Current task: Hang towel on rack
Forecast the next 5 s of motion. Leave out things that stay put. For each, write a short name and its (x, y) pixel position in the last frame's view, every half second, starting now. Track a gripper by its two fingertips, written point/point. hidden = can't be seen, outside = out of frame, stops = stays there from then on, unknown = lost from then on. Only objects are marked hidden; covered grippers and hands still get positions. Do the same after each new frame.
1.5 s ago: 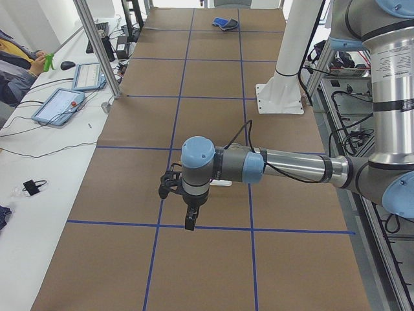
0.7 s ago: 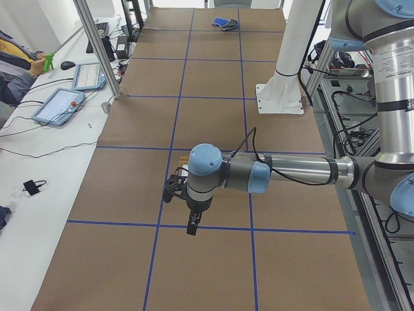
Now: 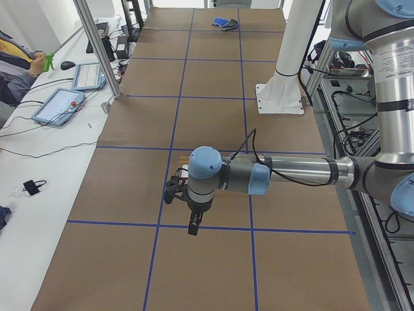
blue towel: (225, 24) (225, 24) (225, 24) (225, 24) (225, 24) (225, 24) (225, 24) (222, 23) (211, 20) (200, 16) (191, 15)
left gripper: (192, 235)/(193, 231) (192, 232)/(193, 228) (192, 229)/(193, 225) (191, 226)/(193, 222) (191, 225)/(192, 222) (191, 224)/(192, 221) (191, 223)/(191, 220) (188, 216)/(189, 213) (181, 194)/(182, 190) (173, 171)/(174, 168) (167, 148)/(168, 145)

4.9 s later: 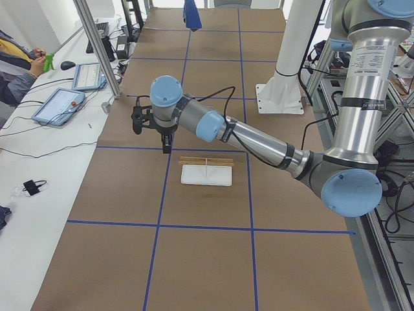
blue towel: (191, 14) (188, 21) (185, 29) (182, 32) (178, 35) (175, 37) (171, 36) (169, 34) (168, 31) (168, 29) (170, 28)
left gripper: (167, 154)/(168, 150) (167, 127)/(168, 124) (167, 101)/(168, 98) (171, 88)/(173, 85) (177, 78)/(179, 76) (181, 69)/(183, 67) (178, 62)/(181, 59) (175, 57)/(178, 54) (171, 54)/(174, 51) stops
right gripper: outside outside (180, 5)/(182, 5) (177, 6)/(179, 6) (173, 9)/(175, 9) (169, 11)/(171, 11) (167, 9)/(169, 9) (165, 6)/(167, 6) (164, 4)/(166, 4) (163, 3)/(165, 3) outside

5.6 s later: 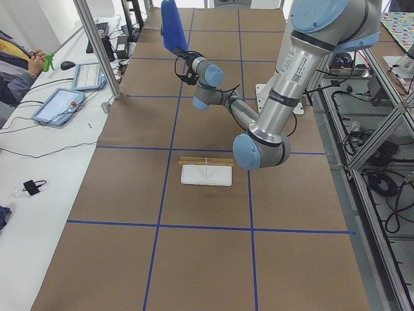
blue towel: (173, 27) (175, 32) (177, 36) (180, 56) (184, 91) (188, 126) (198, 146) (204, 154) (209, 161) (209, 164) (209, 165)
left gripper: (174, 51)/(176, 49) (176, 52)/(178, 50) (178, 53)/(180, 51) (179, 66)/(181, 64) (180, 90)/(181, 88) (181, 115)/(182, 113) (191, 140)/(192, 137) (200, 156)/(201, 154) (207, 172)/(208, 169) (208, 181)/(209, 177) (205, 196)/(208, 184)

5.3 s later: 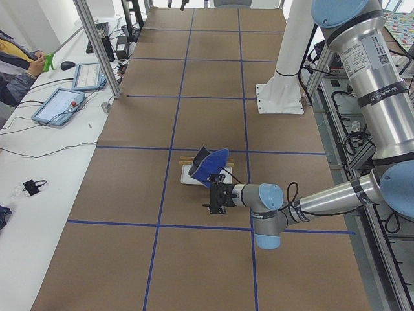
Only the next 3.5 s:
left gripper: (203, 205)/(208, 189) (191, 211)/(191, 198) (178, 217)/(175, 207) (171, 219)/(168, 212) (169, 219)/(169, 213) (170, 216)/(171, 210) (173, 213)/(173, 207) (175, 211)/(175, 205)
right gripper: (169, 8)/(182, 10) (175, 8)/(184, 10) (181, 9)/(185, 10) (188, 9)/(190, 9) (196, 8)/(198, 8) (199, 8)/(200, 8) stops

